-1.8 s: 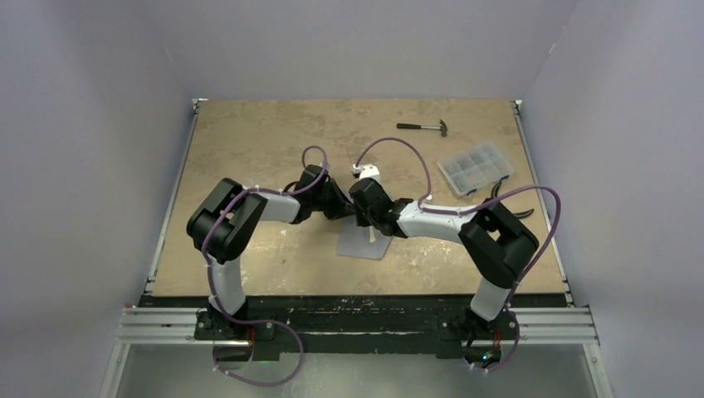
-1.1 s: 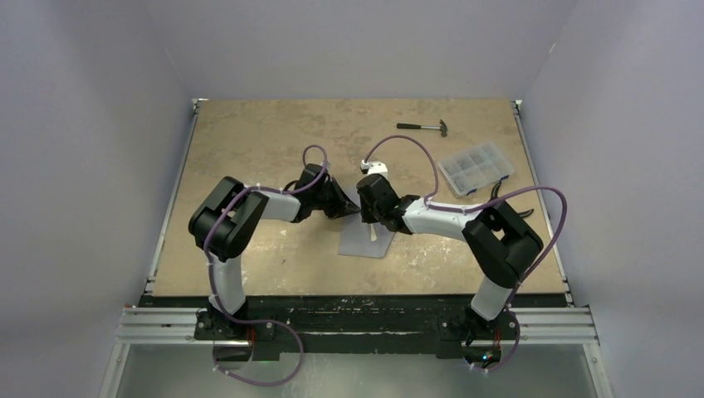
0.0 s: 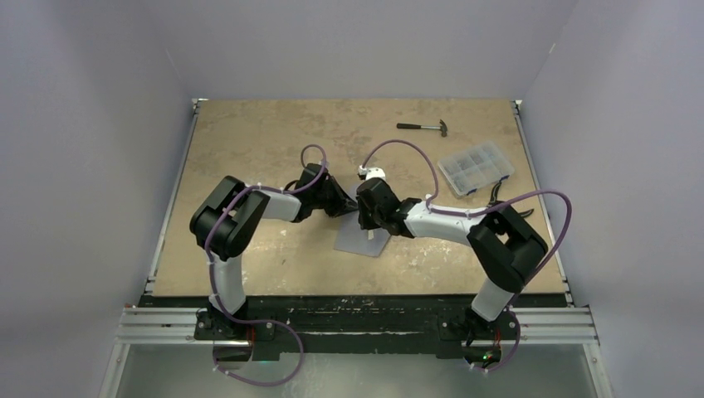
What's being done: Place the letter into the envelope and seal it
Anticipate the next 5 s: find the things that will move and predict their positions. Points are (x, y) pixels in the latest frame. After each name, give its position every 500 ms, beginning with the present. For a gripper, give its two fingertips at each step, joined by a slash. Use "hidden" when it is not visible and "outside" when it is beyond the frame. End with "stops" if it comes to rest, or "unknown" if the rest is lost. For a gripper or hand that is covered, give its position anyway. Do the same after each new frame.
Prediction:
grey envelope: (365, 228) (365, 227) (363, 226) (360, 225) (355, 223) (351, 227) (351, 227) (351, 228) (356, 228) (361, 229) (363, 230)
green and white glue stick: hidden hidden hidden hidden (406, 202) (418, 206) (419, 201) (420, 198) hidden hidden hidden
robot's left gripper: (356, 209)/(356, 209) (356, 208)/(356, 207) (356, 207)/(357, 207) (357, 207)/(358, 206) (351, 208)/(359, 203) (325, 212)/(345, 206) (310, 217)/(331, 213) (312, 224)/(326, 221) (325, 225)/(335, 222) (338, 227)/(344, 225) (344, 227)/(348, 225)
robot's right gripper: (363, 219)/(368, 218) (367, 205)/(372, 204) (363, 218)/(368, 216) (357, 223)/(362, 222) (397, 198)/(401, 199) (427, 221)/(430, 224) (429, 201)/(439, 212) (424, 214)/(429, 218) (390, 224)/(393, 226) (378, 229)/(381, 229) (370, 224)/(373, 224)

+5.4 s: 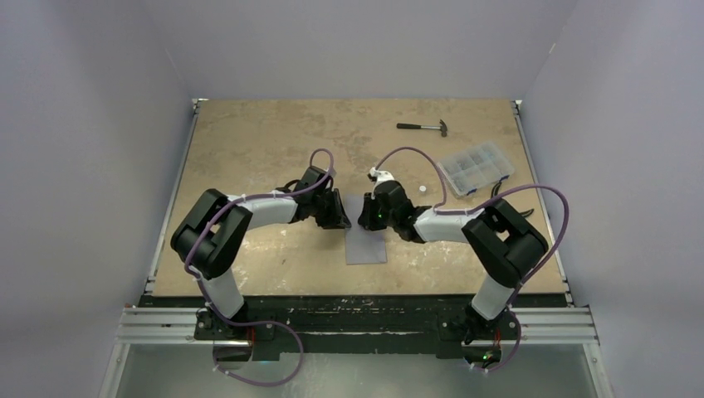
green and white glue stick: hidden (454, 253) (473, 279) (483, 292) hidden hidden hidden hidden hidden hidden hidden
robot's left gripper: (345, 226)/(349, 225) (344, 226)/(348, 225) (344, 225)/(348, 224) (344, 225)/(348, 224) (344, 226)/(348, 224) (345, 226)/(348, 225) (346, 226)/(349, 225) (336, 223)/(340, 222) (362, 233)/(365, 232) (372, 245)/(373, 245) (371, 246)/(372, 245)
robot's right gripper: (360, 222)/(362, 222) (388, 209)/(408, 215) (435, 248)/(456, 267) (440, 229)/(462, 248) (409, 221)/(418, 226) (381, 233)/(387, 234) (372, 227)/(382, 227) (374, 227)/(381, 227) (374, 228)/(378, 228) (372, 226)/(375, 226) (372, 232)/(372, 232)

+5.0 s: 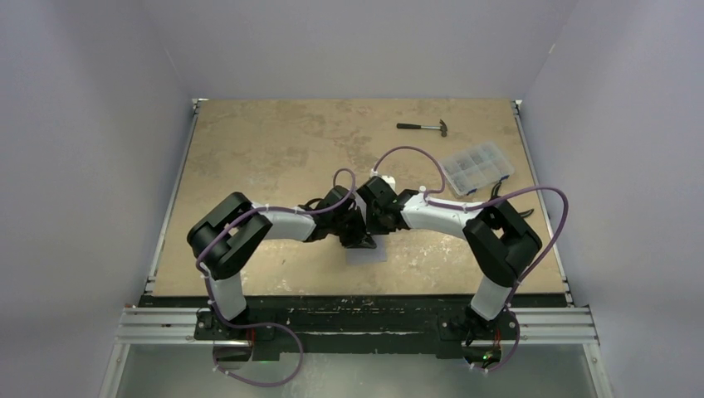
grey envelope: (365, 228) (357, 225) (360, 222) (365, 220) (365, 220) (364, 220) (364, 219) (366, 217) (369, 215) stops
robot's left gripper: (371, 246)/(372, 245) (359, 241)/(359, 241) (360, 240)/(361, 240) (360, 240)/(361, 239) (361, 239)/(362, 239) (361, 240)/(362, 239) (361, 239)/(362, 239) (362, 236)/(363, 235) (363, 234)/(364, 234) (361, 230)/(364, 230) (358, 215)/(371, 214)
robot's right gripper: (372, 232)/(372, 232) (376, 234)/(377, 235) (377, 228)/(381, 228) (388, 210)/(397, 210) (365, 209)/(368, 208) (372, 225)/(374, 224) (373, 220)/(376, 219) (375, 212)/(380, 212) (380, 201)/(383, 201) (390, 182)/(399, 183) (394, 167)/(411, 170)

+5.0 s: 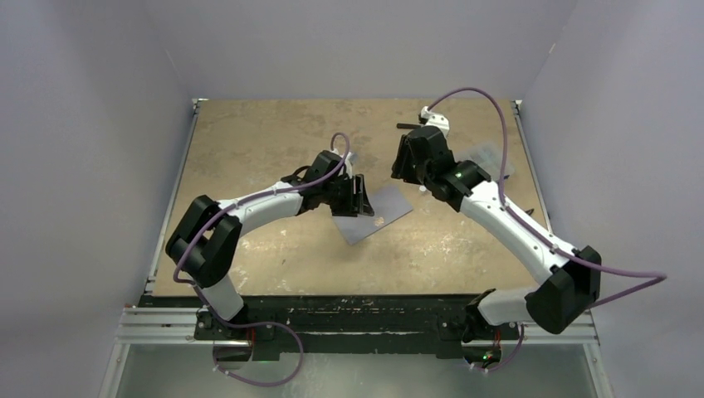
robot's left gripper: (358, 214)/(372, 213) (382, 217)/(396, 220) (452, 261)/(457, 267) (476, 278)/(479, 282) (493, 289)/(496, 293) (494, 299)/(496, 303) stops
robot's right gripper: (395, 166)/(411, 169) (375, 153)/(390, 154) (349, 144)/(359, 144) (328, 169)/(337, 168) (327, 179)/(335, 178) (330, 182)/(339, 181) stops

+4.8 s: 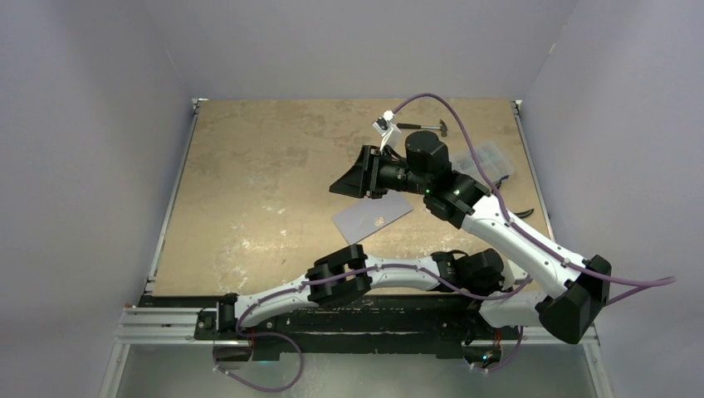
robot's left gripper: (492, 298)/(493, 304) (490, 297)/(492, 302) (488, 295)/(490, 300) (462, 261)/(465, 266) (431, 256)/(435, 260) (396, 240)/(400, 243) (377, 229)/(381, 232) (377, 209)/(381, 212) (381, 198)/(385, 201) (384, 193)/(388, 196) (384, 187)/(388, 189)
robot's right gripper: (331, 187)/(340, 187) (330, 184)/(338, 184) (331, 173)/(339, 173) (334, 165)/(341, 166) (343, 163)/(353, 164) (386, 141)/(405, 151) (412, 149)/(428, 168) (392, 192)/(406, 209) (386, 186)/(397, 197) (385, 188)/(392, 193) (385, 184)/(387, 187)

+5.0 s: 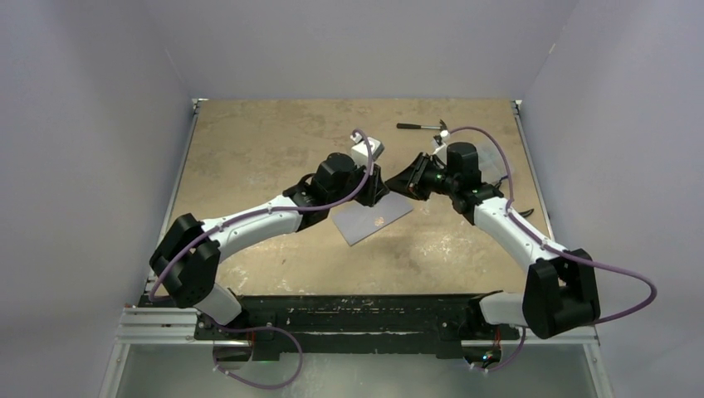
green and white glue stick: hidden (384, 184) (385, 182) (385, 181) (385, 181) (385, 179) (387, 178) (381, 166) hidden hidden (371, 181)
robot's left gripper: (384, 186)/(388, 189) (377, 182)/(387, 187) (386, 190)/(390, 193) (387, 188)/(390, 190) (386, 188)/(389, 191) (387, 185)/(390, 188) (392, 191)/(394, 194) (384, 168)/(387, 172) (365, 159)/(368, 165) (363, 160)/(366, 165) (370, 171)/(372, 176)
robot's right gripper: (385, 184)/(388, 187) (388, 176)/(390, 178) (387, 172)/(389, 173) (386, 172)/(389, 172) (384, 162)/(395, 164) (383, 169)/(388, 170) (384, 174)/(385, 173) (378, 139)/(393, 139) (369, 139)/(377, 143) (366, 146)/(377, 150) (373, 158)/(373, 158)

